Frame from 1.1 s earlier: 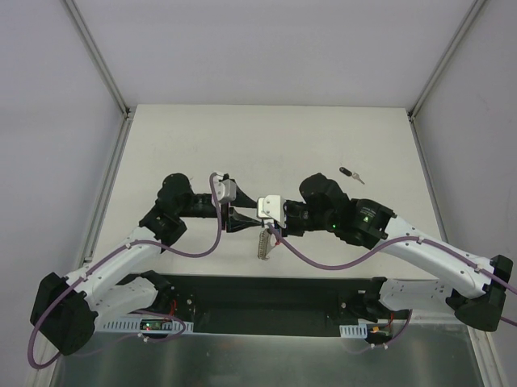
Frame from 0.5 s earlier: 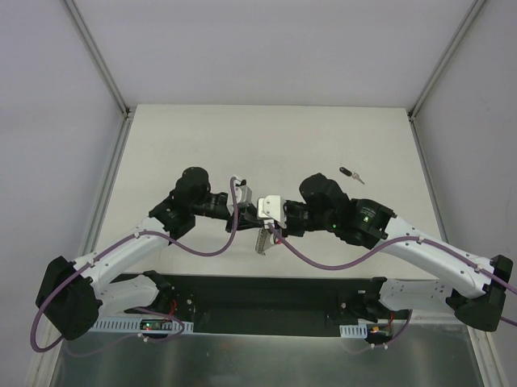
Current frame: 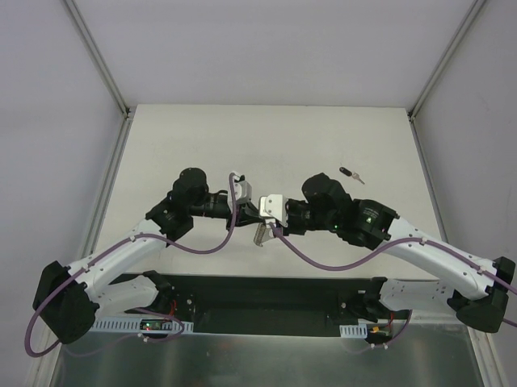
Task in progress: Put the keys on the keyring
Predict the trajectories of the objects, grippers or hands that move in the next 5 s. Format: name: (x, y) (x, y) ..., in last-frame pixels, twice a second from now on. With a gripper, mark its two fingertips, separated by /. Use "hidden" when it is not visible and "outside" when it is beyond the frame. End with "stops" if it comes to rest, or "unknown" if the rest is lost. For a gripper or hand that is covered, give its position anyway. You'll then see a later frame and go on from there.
metal keyring holder with red handle: (265, 231) (254, 233) (260, 239) (265, 241) (267, 242) (263, 240) (263, 238) (259, 232) (269, 185) (274, 180) (278, 206)
key with blue tag: hidden hidden hidden hidden hidden hidden hidden hidden (275, 169) (273, 183) (274, 226)
robot's left gripper: (267, 217)/(267, 217) (261, 212)/(261, 212) (256, 207)/(259, 218) (262, 212)/(263, 223) (266, 220)/(266, 225) (264, 221)/(264, 221) (258, 216)/(258, 217) (250, 200)/(257, 215) (208, 180)/(235, 191) (185, 194)/(213, 195) (172, 192)/(201, 191)
robot's right gripper: (270, 220)/(270, 220) (267, 220)/(267, 220) (269, 224)/(269, 224) (268, 223)/(268, 223) (267, 224)/(267, 224) (267, 223)/(267, 223) (265, 222)/(265, 222) (265, 222)/(265, 222) (272, 175)/(272, 175) (268, 174)/(268, 174) (264, 213)/(275, 204)

